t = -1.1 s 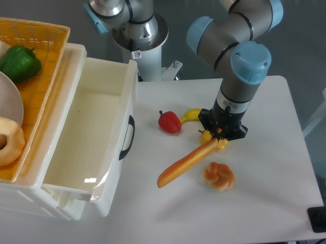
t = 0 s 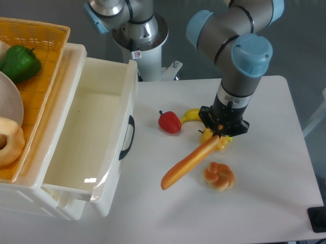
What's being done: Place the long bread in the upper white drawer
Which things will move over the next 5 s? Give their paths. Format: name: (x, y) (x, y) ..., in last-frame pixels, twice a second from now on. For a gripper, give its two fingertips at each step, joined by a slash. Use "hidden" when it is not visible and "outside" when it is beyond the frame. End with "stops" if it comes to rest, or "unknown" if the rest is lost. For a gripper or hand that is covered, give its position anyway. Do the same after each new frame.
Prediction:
long bread: (190, 162) (185, 154) (177, 136) (166, 122) (140, 121) (108, 126) (97, 131) (98, 132) (100, 134) stops
gripper: (219, 136)/(217, 136) (209, 127)/(208, 127) (193, 99)/(191, 99) (178, 85)/(176, 85) (151, 84)/(148, 83) (127, 88)/(121, 87) (116, 97)/(103, 95) (116, 97)/(99, 94) (120, 98)/(99, 93) (165, 111)/(133, 107) (207, 128)/(172, 127)

